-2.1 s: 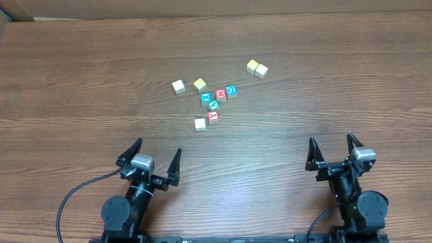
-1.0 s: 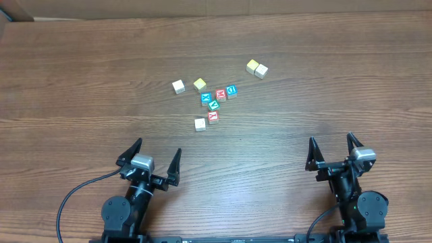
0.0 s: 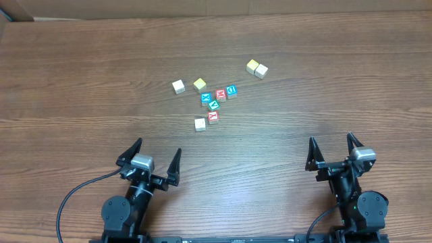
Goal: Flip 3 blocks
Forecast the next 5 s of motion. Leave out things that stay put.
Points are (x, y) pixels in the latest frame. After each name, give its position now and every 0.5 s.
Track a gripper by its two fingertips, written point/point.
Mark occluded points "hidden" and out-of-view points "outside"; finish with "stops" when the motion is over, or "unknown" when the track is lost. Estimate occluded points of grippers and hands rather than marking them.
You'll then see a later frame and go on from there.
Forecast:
robot's left gripper: (143, 140)/(177, 149) (143, 140)/(177, 149) (143, 140)/(177, 149) (143, 140)/(177, 149) (143, 140)/(177, 149) (159, 146)/(188, 156) (159, 127)/(188, 129) (180, 118)/(211, 119) (188, 124)/(207, 122) (186, 128)/(204, 124) (194, 124)/(202, 123)
robot's right gripper: (312, 138)/(347, 134) (312, 138)/(347, 134) (312, 135)/(348, 125) (283, 121)/(307, 123) (255, 149)/(278, 150) (247, 144)/(268, 142) (248, 129)/(273, 132) (262, 128)/(287, 137) (264, 129)/(294, 139) stops

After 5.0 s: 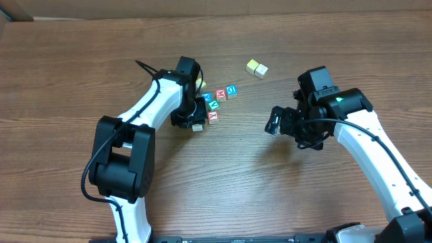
white wooden block: (198, 125) (197, 126) (194, 135) (209, 168) (207, 176) stops
red Y letter block: (213, 117) (213, 117) (213, 117) hidden (213, 117) hidden hidden (213, 117) (211, 117) (202, 116) (193, 116)
robot's left gripper: (194, 124)/(202, 123) (195, 123)/(200, 122) (187, 134)/(193, 133) (206, 168)/(214, 168) (202, 174)/(214, 172) (194, 150)/(220, 148) (193, 118)/(217, 116) (203, 119)/(225, 117) (204, 120)/(216, 118) (207, 116)/(211, 115) (192, 115)/(197, 115)

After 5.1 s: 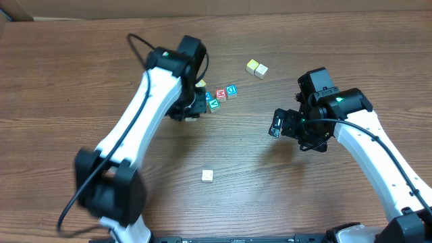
red Y letter block: (191, 115) hidden hidden hidden hidden (191, 175) stops
robot's left gripper: (188, 117)/(193, 116) (173, 164)/(179, 163) (184, 182)/(190, 180) (191, 177)/(196, 175) (187, 181)/(198, 178) (184, 159)/(197, 157) (168, 181)/(180, 179) (174, 176)/(174, 176) (176, 173)/(182, 172) (177, 171)/(184, 170) (178, 172)/(186, 171)
robot's right gripper: (270, 133)/(302, 143) (271, 134)/(303, 145) (271, 135)/(303, 145) (271, 136)/(303, 146) (271, 136)/(303, 146) (271, 135)/(303, 146) (271, 135)/(303, 145) (265, 127)/(296, 133) (246, 113)/(274, 118) (227, 92)/(253, 89) (226, 91)/(247, 87)

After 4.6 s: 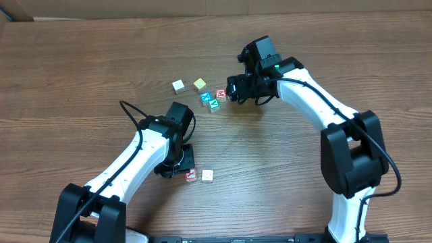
robot's left gripper: (177, 171)/(185, 170) (178, 172)/(186, 171) (178, 173)/(186, 171) (178, 174)/(186, 172) (179, 174)/(187, 172) (180, 174)/(189, 172) (183, 175)/(192, 174) stops
robot's right gripper: (228, 93)/(252, 89) (225, 89)/(247, 86) (219, 94)/(240, 92) (221, 94)/(231, 94) (221, 90)/(248, 94) (217, 74)/(233, 99) (221, 78)/(228, 98) (223, 77)/(230, 97) (225, 79)/(231, 94) (224, 80)/(228, 93) (221, 81)/(223, 87)

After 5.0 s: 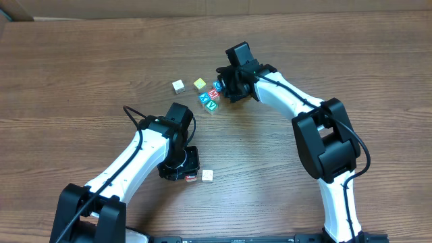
blue letter block: (218, 86) (235, 81) (267, 90) (263, 140) hidden hidden hidden (219, 175) stops
robot's left gripper: (186, 177)/(195, 175) (187, 174)/(196, 172) (176, 165)/(189, 164) (159, 178)/(175, 176) (168, 180)/(184, 177) (169, 180)/(185, 177) (169, 180)/(185, 177) (169, 180)/(185, 178) (172, 181)/(181, 179) (181, 182)/(181, 182) (176, 176)/(176, 176)
robot's right gripper: (221, 81)/(223, 87) (239, 74)/(243, 79) (267, 89)/(274, 93) (263, 131)/(271, 134) (238, 190)/(245, 188) (224, 180)/(231, 179) (219, 176)/(226, 175) (213, 172)/(228, 171) (237, 139)/(253, 141) (260, 163)/(260, 163) (258, 177)/(258, 177)

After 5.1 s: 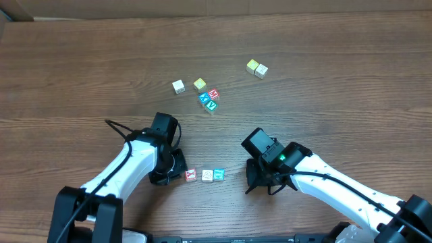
robot's left gripper: (177, 176)/(177, 176) (184, 172)/(184, 172) (187, 178)/(187, 178) (189, 173)/(189, 173) (190, 171)/(190, 171) (187, 172)/(187, 172) stops
robot's right gripper: (257, 177)/(257, 177) (255, 176)/(255, 176) (254, 177)/(254, 177) (253, 178)/(253, 178) (249, 179)/(250, 179) (233, 163)/(233, 163) (223, 165)/(223, 165) (215, 170)/(215, 170) (242, 148)/(242, 148) (221, 203)/(221, 203) (217, 203)/(217, 203)

